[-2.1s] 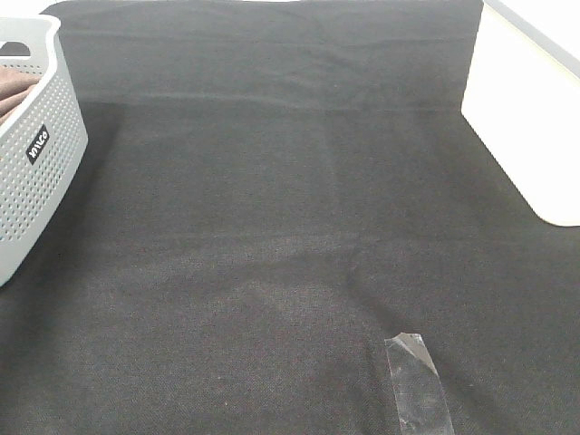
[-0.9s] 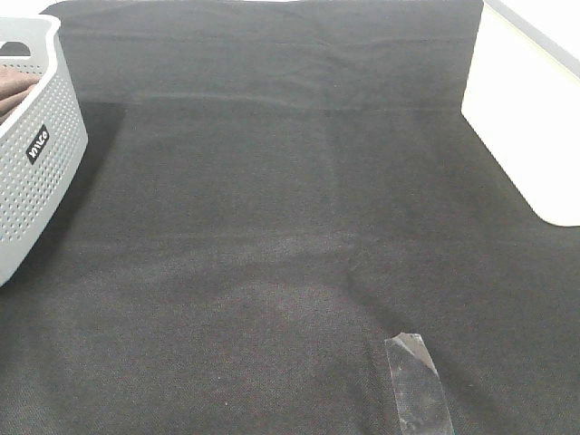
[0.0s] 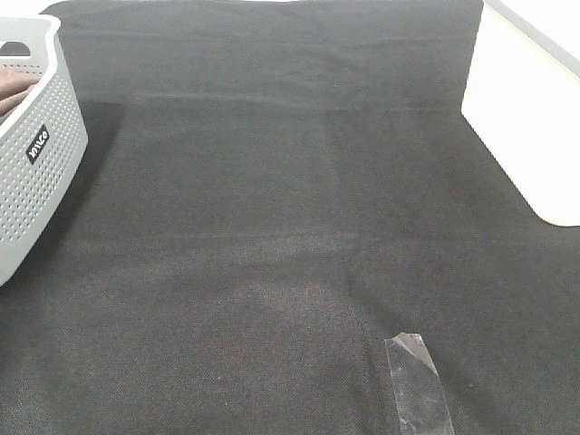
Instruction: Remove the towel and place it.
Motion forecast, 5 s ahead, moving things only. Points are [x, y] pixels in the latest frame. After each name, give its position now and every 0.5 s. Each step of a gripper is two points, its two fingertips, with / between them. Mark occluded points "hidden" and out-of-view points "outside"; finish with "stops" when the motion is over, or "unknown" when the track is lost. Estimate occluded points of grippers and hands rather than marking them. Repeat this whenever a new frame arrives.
brown towel: [13, 89] [13, 89] [13, 92] [14, 70] [20, 62] [100, 78] [134, 92] [160, 90] [185, 87] [190, 87] [192, 87]
right gripper: outside outside outside outside outside outside [498, 140]/[562, 87] [414, 125]/[458, 80] [329, 111]/[355, 73] [295, 113]/[311, 89] [270, 118]/[277, 109]

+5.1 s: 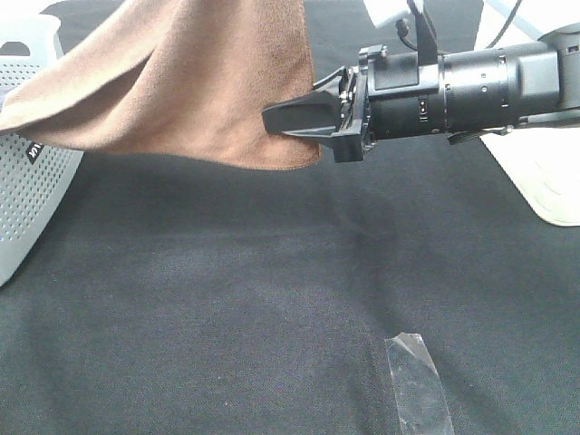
brown towel: [192, 87] [196, 86] [217, 85] [253, 74] [297, 82] [286, 80] [268, 78] [285, 67] [286, 65] [283, 70] [277, 70]
right gripper: [264, 120]/[268, 114] [271, 115]/[276, 109] [295, 102]/[299, 95] outside outside outside outside outside outside outside outside

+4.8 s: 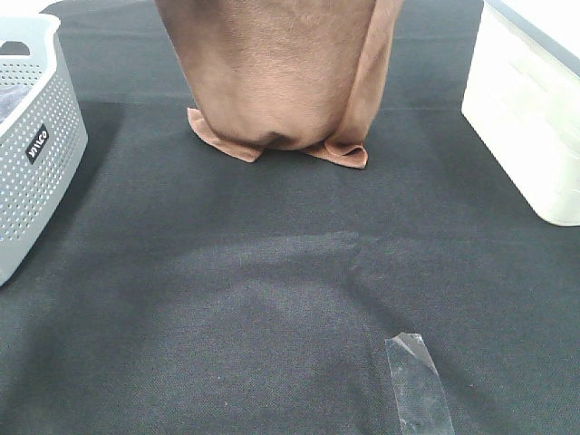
brown towel: [283, 71] [270, 70] [263, 87] [283, 161] [276, 242] [267, 298] [267, 318] [265, 316] stops
left gripper: outside outside [45, 43]/[53, 36] [15, 183]/[21, 175] [4, 324]/[10, 315] outside outside outside outside outside outside
right gripper: outside outside outside [509, 154]/[517, 165] [521, 254]/[528, 265] outside outside outside outside outside outside

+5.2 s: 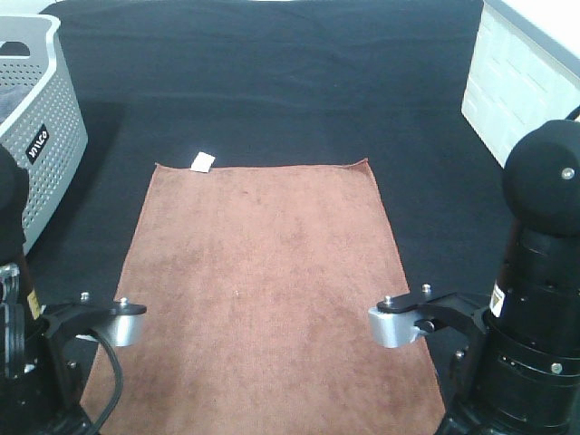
left gripper: outside outside outside [76, 207]/[152, 212] [98, 181]/[163, 179] [113, 177]/[172, 178] [125, 178]/[180, 182] [130, 183]/[185, 186] [140, 184]/[193, 183] [158, 186]/[203, 184] [175, 180]/[207, 180]
right gripper: outside outside [435, 381]/[504, 352] [406, 178]/[474, 161] [376, 140]/[432, 140] [365, 157]/[416, 158] [357, 170]/[405, 172] [355, 174]/[403, 175] [354, 172]/[401, 174] [350, 173]/[388, 174] [347, 169]/[374, 167]

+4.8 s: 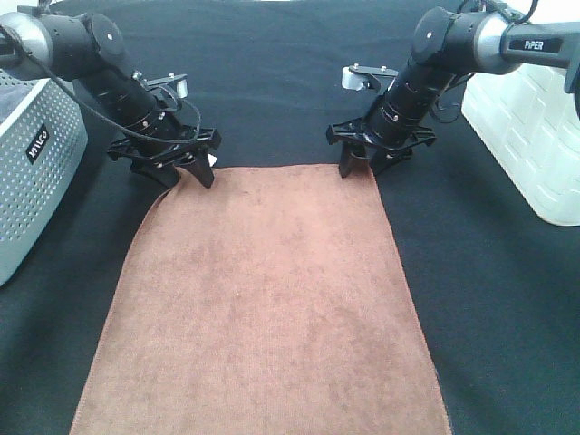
brown towel: [264, 314] [266, 307] [268, 301] [271, 289] [273, 267] [270, 255] [270, 264] [270, 272] stops
left gripper: [172, 187]/[208, 187] [179, 169]/[204, 169] [186, 152]/[200, 152] [191, 125]/[198, 125] [193, 85]/[200, 84] [194, 68]/[202, 66] [197, 99]/[204, 97] [200, 112]/[208, 109] [205, 115]/[214, 113] [207, 116]/[216, 114] [208, 121]/[217, 120]
right gripper: [344, 176]/[375, 174] [351, 158]/[372, 157] [357, 141]/[369, 139] [362, 111]/[369, 109] [366, 71]/[373, 69] [369, 61]/[375, 60] [369, 82]/[375, 81] [364, 94]/[371, 93] [363, 96]/[371, 96] [361, 116]/[369, 116] [361, 124]/[370, 124]

